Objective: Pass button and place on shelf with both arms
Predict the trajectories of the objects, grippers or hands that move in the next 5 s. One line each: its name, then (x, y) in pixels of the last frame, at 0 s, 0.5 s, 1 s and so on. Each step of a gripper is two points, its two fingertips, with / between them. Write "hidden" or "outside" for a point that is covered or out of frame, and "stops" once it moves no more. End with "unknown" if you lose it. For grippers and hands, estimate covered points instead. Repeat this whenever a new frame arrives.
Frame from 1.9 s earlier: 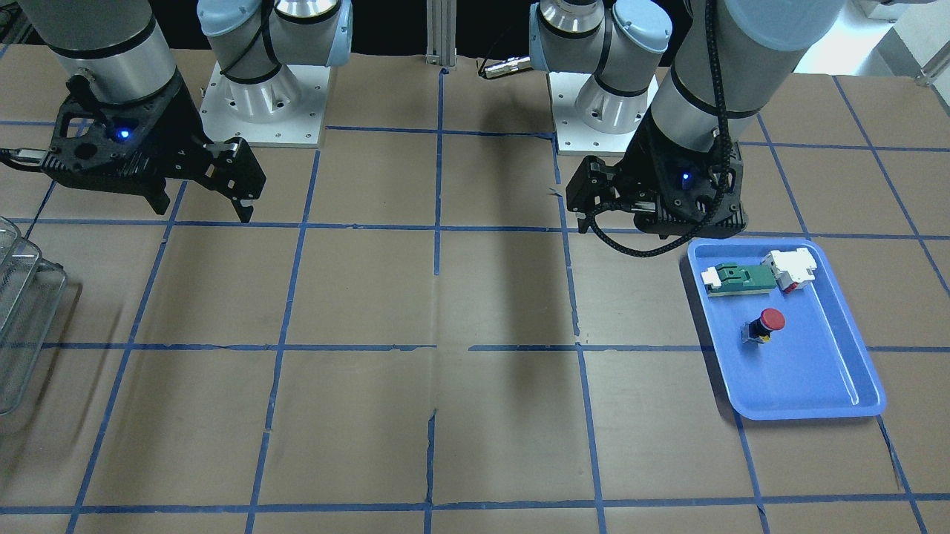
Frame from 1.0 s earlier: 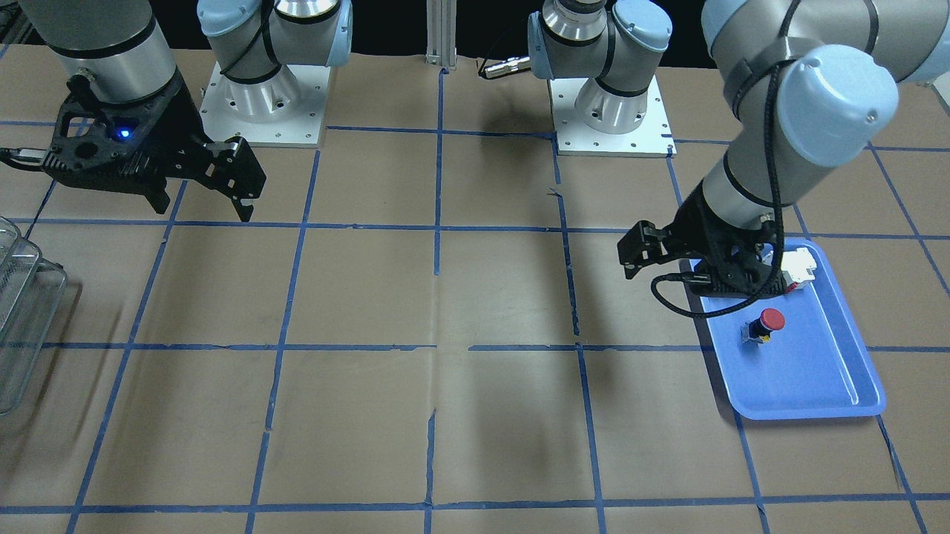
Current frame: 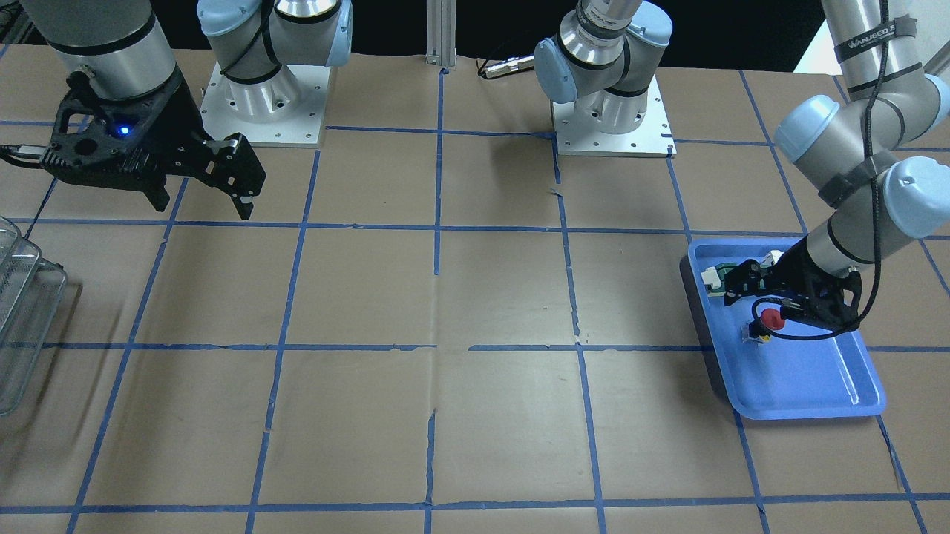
red push button: (766, 325) (766, 325) (766, 325) (748, 316) (711, 298) (675, 279) (560, 246) (447, 202) (400, 149) (370, 114) (368, 106)
robot's left gripper: (776, 315)/(724, 302) (793, 323)/(743, 309) (796, 333)/(747, 321) (775, 331)/(751, 324) (762, 319)/(740, 311) (697, 289)/(679, 279) (576, 253)/(560, 244) (430, 199)/(415, 187) (391, 139)/(377, 120) (384, 120)/(369, 100) (383, 116)/(368, 96)
robot's right gripper: (246, 212)/(170, 205) (246, 213)/(170, 206) (247, 214)/(171, 206) (249, 210)/(174, 202) (250, 210)/(176, 202) (253, 198)/(177, 191) (251, 204)/(176, 199) (245, 187)/(166, 190) (291, 142)/(218, 178) (284, 79)/(223, 129) (307, 40)/(264, 93)

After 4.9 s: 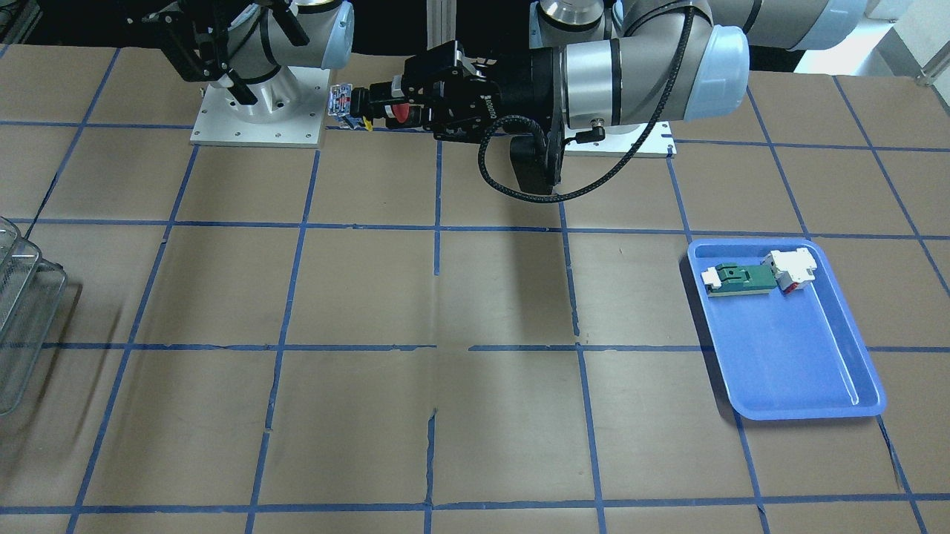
red push button: (368, 107) (368, 105) (368, 105) (365, 98) (357, 85) (350, 71) (298, 110) (246, 149) (205, 179) hidden hidden
robot's left gripper: (383, 117)/(368, 96) (383, 116)/(368, 95) (383, 116)/(368, 96) (373, 101)/(356, 79) (365, 85)/(348, 61) (364, 83)/(348, 59) (372, 87)/(346, 50) (399, 109)/(358, 62) (463, 139)/(408, 111) (555, 152)/(490, 139) (611, 158)/(542, 154)
robot's right gripper: (302, 49)/(254, 103) (311, 30)/(277, 80) (330, 40)/(299, 93) (341, 58)/(311, 114) (346, 57)/(317, 114) (349, 72)/(330, 110) (346, 82)/(334, 107) (330, 100)/(316, 125) (160, 189)/(135, 212) outside outside

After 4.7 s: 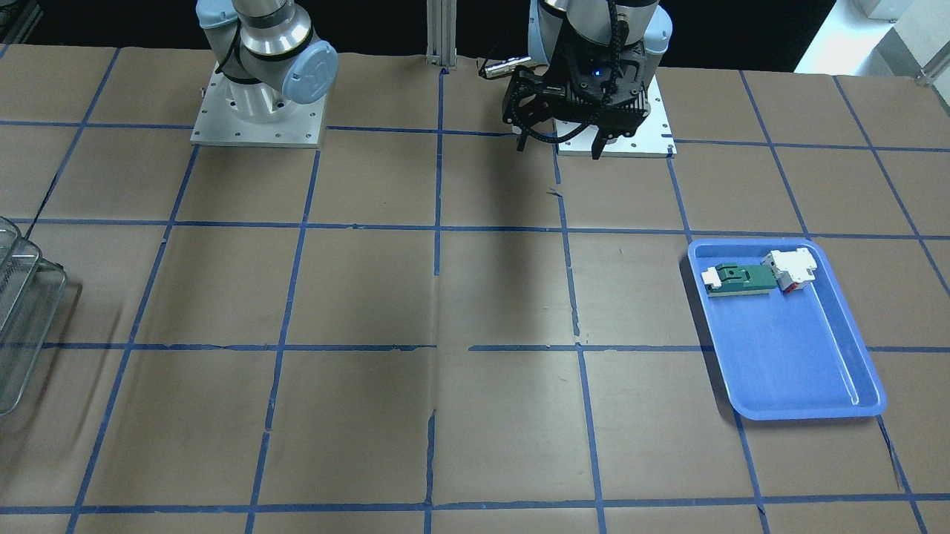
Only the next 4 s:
robot's left gripper: (589, 155)/(522, 147) (616, 159)/(547, 156) stops
robot's right gripper: outside outside outside outside (104, 159)/(29, 185) (249, 126)/(173, 144) (281, 142)/(202, 150) (265, 173)/(185, 173) (257, 186)/(178, 185)

